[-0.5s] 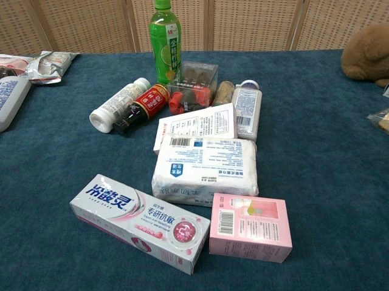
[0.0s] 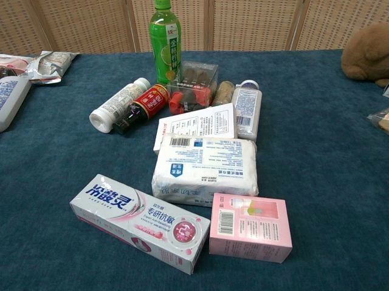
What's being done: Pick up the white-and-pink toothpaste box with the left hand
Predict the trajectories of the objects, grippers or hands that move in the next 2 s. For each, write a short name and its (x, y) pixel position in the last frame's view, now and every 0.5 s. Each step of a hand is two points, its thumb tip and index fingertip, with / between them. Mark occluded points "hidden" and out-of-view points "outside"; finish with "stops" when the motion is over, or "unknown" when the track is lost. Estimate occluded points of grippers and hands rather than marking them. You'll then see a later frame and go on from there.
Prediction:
white-and-pink toothpaste box: (140, 222) (140, 222) (141, 222) (135, 204) (107, 137)
white tissue pack: (205, 170) (205, 170) (205, 170) (204, 167) (200, 155)
flat white printed box: (196, 131) (196, 131) (196, 131) (195, 129) (191, 119)
left robot hand: outside outside (70, 229)/(118, 162) (104, 217)/(128, 175) (75, 162)/(93, 116)

